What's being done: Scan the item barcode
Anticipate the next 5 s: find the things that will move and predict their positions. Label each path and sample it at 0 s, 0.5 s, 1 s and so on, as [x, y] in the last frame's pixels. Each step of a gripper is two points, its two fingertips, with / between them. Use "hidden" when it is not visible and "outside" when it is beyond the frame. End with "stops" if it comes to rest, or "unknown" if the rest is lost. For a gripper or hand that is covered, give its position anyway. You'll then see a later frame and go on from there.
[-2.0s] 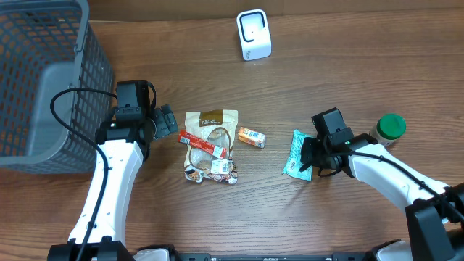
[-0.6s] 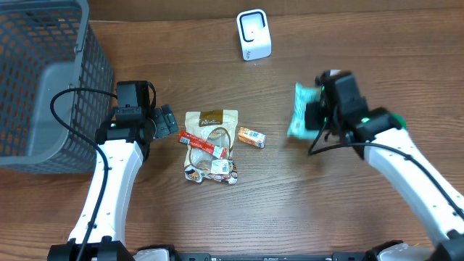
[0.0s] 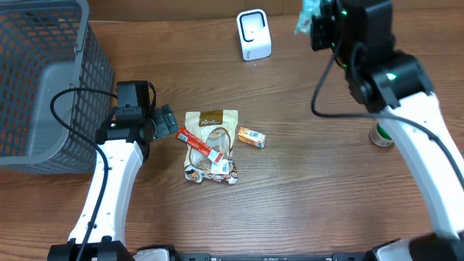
teal packet: [312, 10] hidden hidden [248, 15] [253, 14] [260, 13] [271, 23] [301, 72] [330, 120] [346, 140] [352, 139]
robot's right gripper: [323, 3]/[324, 3] outside [247, 12]/[247, 12] [251, 14]/[252, 14] [254, 23]/[254, 23] [272, 6]/[272, 6] [268, 7]/[268, 7] [319, 85]/[319, 85] [340, 131]/[341, 131] [328, 121]/[342, 123] [318, 139]/[332, 141]

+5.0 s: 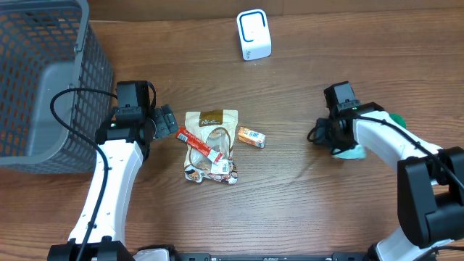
small orange pack: [252, 137] [252, 137] hidden hidden hidden [252, 137] [252, 137] hidden [292, 125] hidden hidden
robot's right gripper: [318, 139]/[332, 141] [315, 137]/[329, 139] [234, 148]/[245, 143] [235, 139]/[258, 127] [245, 141]/[266, 128] [247, 143]/[264, 130] [257, 142]/[264, 137] [281, 137]/[287, 135] [300, 134]/[306, 133] [291, 137]/[298, 136] [289, 139]/[297, 138]

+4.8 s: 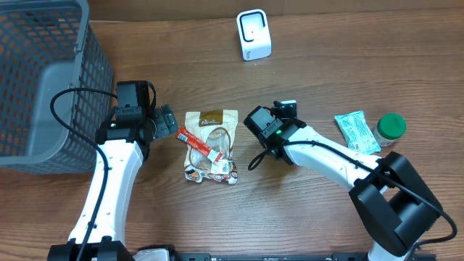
robot's right gripper: [290, 138]/[297, 137] [284, 140]/[295, 138] [275, 143]/[288, 139] [271, 145]/[287, 139] [276, 139]/[289, 136] [270, 127]/[287, 123] [278, 126]/[294, 122] [279, 130]/[292, 128] [280, 124]/[295, 123] [282, 123]/[296, 123] [283, 128]/[295, 128]

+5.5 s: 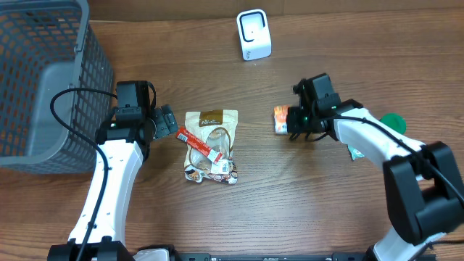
small orange pack: [283, 120] [283, 65] [281, 2] [272, 6] [263, 9] [257, 11] hidden hidden [318, 114] [330, 138] [331, 139]
robot's right gripper: [290, 120]/[290, 120] [292, 63]/[292, 63] outside [274, 3]/[274, 3] [258, 8]/[258, 8] [262, 13]/[262, 13] [256, 21]/[256, 21] [269, 46]/[269, 46] [323, 108]/[323, 108] [326, 133]/[342, 133] [311, 136]/[326, 136]

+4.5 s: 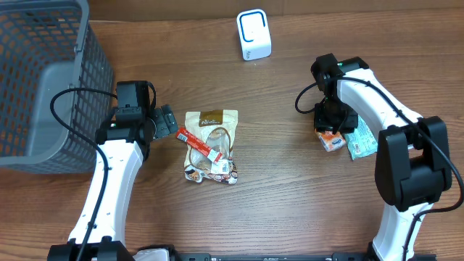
red stick sachet: [200, 146] [200, 146] [200, 146] [200, 146] [200, 146] [200, 146] [199, 146] [198, 147] [199, 147] [204, 145] [210, 145]
robot's right gripper: [326, 133]/[342, 133] [311, 136]/[326, 136] [297, 135]/[312, 135] [310, 136]/[326, 135] [267, 133]/[281, 133] [220, 152]/[231, 148] [207, 145]/[217, 138] [207, 150]/[216, 143] [205, 155]/[214, 149] [211, 156]/[211, 155] [220, 153]/[220, 153]

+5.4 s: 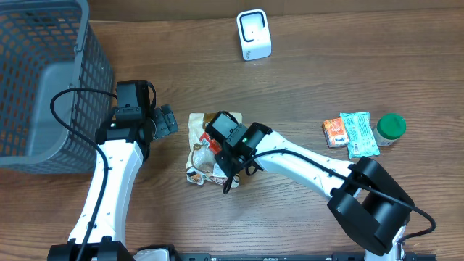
red stick sachet: [219, 152] [219, 152] [219, 152] [218, 152] [220, 150] [224, 145] [245, 159] [253, 174] [258, 175] [265, 117] [273, 45]
robot's right gripper: [230, 163]/[231, 163] [230, 164]/[231, 162] [228, 167]/[236, 162] [230, 169]/[237, 164] [230, 170]/[236, 165] [234, 165]/[234, 165] [264, 174]/[264, 174] [275, 185]/[275, 185] [281, 187]/[281, 187] [281, 115]/[281, 115] [288, 58]/[288, 58]

